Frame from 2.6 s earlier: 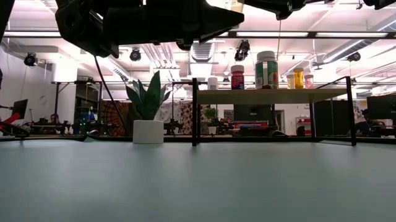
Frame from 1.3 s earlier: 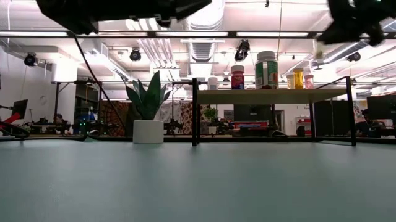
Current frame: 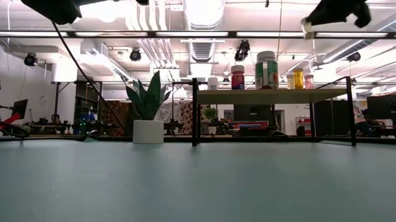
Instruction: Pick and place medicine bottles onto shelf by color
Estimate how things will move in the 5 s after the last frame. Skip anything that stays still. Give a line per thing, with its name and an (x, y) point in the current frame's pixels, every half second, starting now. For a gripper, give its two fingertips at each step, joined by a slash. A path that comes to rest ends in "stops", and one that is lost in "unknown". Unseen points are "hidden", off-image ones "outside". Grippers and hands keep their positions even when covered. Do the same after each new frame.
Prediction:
pale yellow translucent pill bottle: (308, 28) (301, 146) (369, 155) (362, 153) (363, 154) (364, 154) (368, 155) (367, 108) hidden hidden hidden
robot's left gripper: outside outside outside outside (278, 25)/outside (340, 121)/(375, 119) (348, 144)/(389, 145) (351, 146)/(363, 148) (279, 14)/(285, 8) outside outside
robot's right gripper: (298, 29)/(301, 31) (292, 43)/(294, 44) (284, 48)/(284, 48) (359, 69)/(358, 69) (365, 34)/(364, 35) (367, 38)/(366, 39) (366, 33)/(365, 33) (364, 24)/(364, 24) outside outside outside

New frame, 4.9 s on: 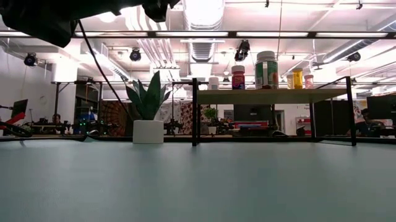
pale yellow translucent pill bottle: hidden hidden hidden (265, 15) (319, 38) (317, 71) (321, 79) (317, 78) stops
robot's left gripper: outside outside outside outside outside outside outside outside outside outside (78, 35)/(90, 22)
robot's right gripper: outside outside outside outside (311, 32)/(316, 33) (311, 63)/(316, 63) (314, 73)/(319, 72) (309, 73)/(317, 71) (300, 48)/(307, 50) (294, 28)/(294, 35) (298, 14)/(295, 20)

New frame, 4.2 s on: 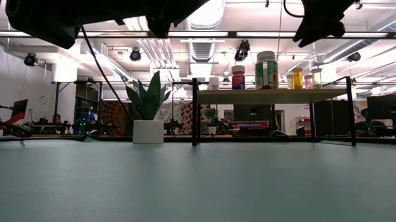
fish oil bottle with yellow label: hidden hidden hidden hidden hidden (9, 40) (151, 12) (209, 28) (214, 57) (217, 65) (223, 67)
robot's left gripper: outside (216, 7)/outside outside/(8, 23) outside outside outside outside (205, 17)/(200, 16) (204, 38)/(203, 39) (208, 44)/(208, 48) (210, 39)/(211, 41)
robot's right gripper: (295, 41)/(299, 46) (297, 19)/(294, 25) (296, 12)/(293, 18) (297, 24)/(293, 28) (296, 27)/(293, 31) (296, 27)/(293, 31) (301, 21)/(297, 26) (300, 20)/(296, 24) (299, 20)/(296, 24) (299, 21)/(296, 24) (300, 26)/(298, 30)

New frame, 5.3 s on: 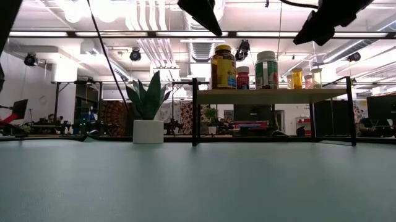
robot's left gripper: (218, 35)/(216, 32) (212, 22)/(209, 22) (197, 27)/(197, 30) (207, 42)/(209, 43) (211, 48)/(212, 48) (205, 52)/(207, 53) (202, 54)/(204, 55) (194, 45)/(195, 46) (183, 43)/(184, 44) stops
robot's right gripper: (299, 38)/(296, 41) (246, 4)/(246, 4) (231, 40)/(231, 40) (231, 59)/(231, 59) (230, 61)/(230, 61) (229, 57)/(229, 57) (230, 55)/(230, 55) (235, 50)/(235, 50) (234, 56)/(234, 56) (243, 66)/(243, 66) (243, 68)/(243, 68)

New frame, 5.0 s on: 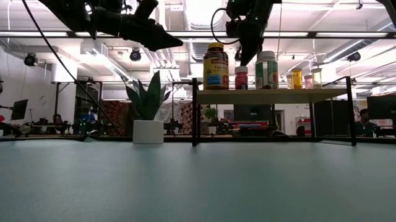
robot's left gripper: (181, 43)/(182, 44) (181, 43)/(182, 44) (180, 44)/(182, 45) (180, 44)/(182, 45) (182, 39)/(183, 40) (185, 26)/(186, 26) (187, 19)/(187, 19) (187, 17)/(188, 17) (187, 17)/(187, 17) (187, 16)/(188, 16) (189, 12)/(189, 10)
robot's right gripper: (243, 68)/(243, 68) (242, 63)/(242, 63) (241, 68)/(241, 68) (239, 64)/(239, 64) (249, 26)/(249, 26) outside outside outside outside outside outside

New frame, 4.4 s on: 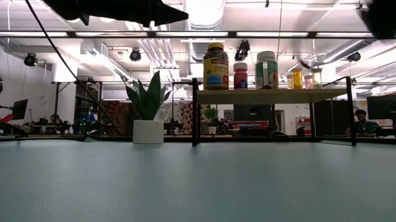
small pink pill bottle: hidden hidden (213, 23) (227, 44) (245, 73) hidden hidden hidden hidden hidden hidden
robot's left gripper: (187, 17)/(187, 17) (188, 13)/(188, 12) (191, 1)/outside (191, 0)/outside (191, 0)/outside (191, 1)/outside (191, 1)/outside (191, 1)/outside outside outside outside
robot's right gripper: outside outside outside (231, 45)/(233, 46) (242, 73)/(244, 74) (241, 79)/(244, 81) (240, 78)/(244, 81) (241, 68)/(245, 71) outside outside (288, 8)/(288, 8)

